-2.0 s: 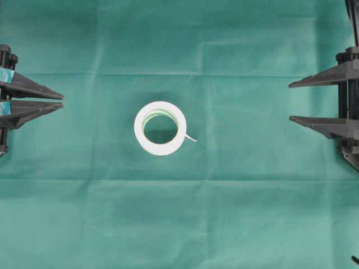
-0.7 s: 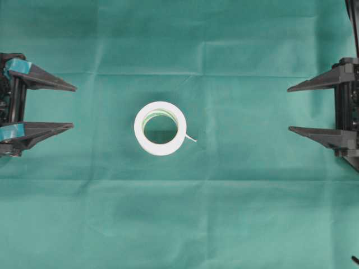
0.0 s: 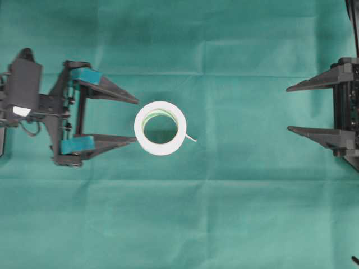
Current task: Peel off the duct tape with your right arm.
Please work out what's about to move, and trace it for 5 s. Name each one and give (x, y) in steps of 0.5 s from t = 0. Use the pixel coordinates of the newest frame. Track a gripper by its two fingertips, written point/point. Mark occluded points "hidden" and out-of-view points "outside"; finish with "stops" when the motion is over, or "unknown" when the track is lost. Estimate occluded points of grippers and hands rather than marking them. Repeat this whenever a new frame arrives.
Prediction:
white duct tape roll: (160, 128) (160, 128) (160, 128) (160, 128) (160, 128) (160, 128) (160, 129) (159, 130) (163, 127) (167, 115) (166, 109)
robot's left gripper: (141, 99)/(136, 146) (156, 109)/(151, 154) (159, 129)/(154, 170) (162, 134)/(157, 173) (163, 138)/(159, 174) (166, 141)/(162, 176) (164, 143)/(161, 174) (165, 153)/(164, 160) (170, 151)/(169, 159) (176, 137)/(175, 146) (176, 127)/(175, 136)
robot's right gripper: (291, 133)/(286, 90) (291, 133)/(287, 90) (290, 133)/(286, 90) (288, 134)/(283, 91) (287, 135)/(283, 93) (287, 135)/(283, 94) (288, 136)/(283, 94) (288, 136)/(284, 95) (288, 136)/(284, 95) (280, 137)/(275, 97) (238, 140)/(235, 101)

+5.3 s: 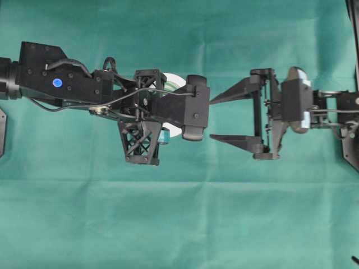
robot's right gripper: (213, 140)/(211, 103) (199, 136)/(200, 100) (195, 133)/(196, 99) (195, 116)/(196, 110) (202, 113)/(203, 112) (200, 113)/(200, 112) (198, 113)/(198, 112) (195, 117)/(196, 108) (193, 112)/(194, 110) (195, 113)/(195, 113) (195, 113)/(195, 113)

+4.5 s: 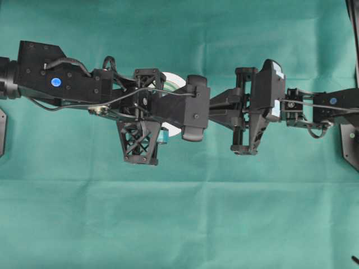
white duct tape roll: (164, 105) (164, 105) (164, 114) (163, 139) (166, 161) (168, 178) (170, 191) (168, 195) (162, 192) (156, 188) (145, 200)
robot's left gripper: (173, 127)/(172, 136) (173, 127)/(172, 136) (171, 140)/(169, 148) (162, 165)/(159, 174) (155, 191)/(150, 199) (150, 206)/(144, 213) (145, 220)/(138, 227) (145, 221)/(138, 227) (138, 217)/(131, 223) (133, 209)/(126, 215) (130, 214)/(123, 220)
robot's right gripper: (195, 113)/(195, 113) (195, 113)/(195, 113) (200, 105)/(200, 104) (207, 94)/(207, 93) (209, 82)/(209, 82) (212, 75)/(212, 74) (213, 72)/(213, 72) (214, 73)/(215, 72) (215, 73)/(215, 73) (216, 72)/(216, 71) (220, 61)/(220, 61)

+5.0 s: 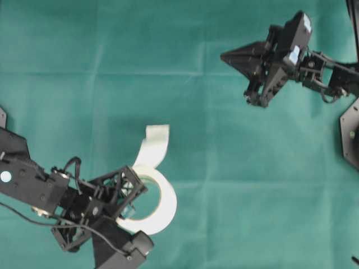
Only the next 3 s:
white duct tape roll: (145, 200) (146, 195) (156, 144) (161, 67) (165, 53) (169, 81) (170, 113)
robot's left gripper: (130, 214)/(123, 220) (131, 212)/(124, 218) (147, 176)/(141, 183) (160, 83)/(157, 91) (163, 71)/(161, 79) (173, 104)/(171, 112) (167, 132)/(164, 140)
robot's right gripper: (220, 61)/(220, 61) (218, 65)/(222, 57) (217, 77)/(226, 56) (220, 86)/(228, 64) stops

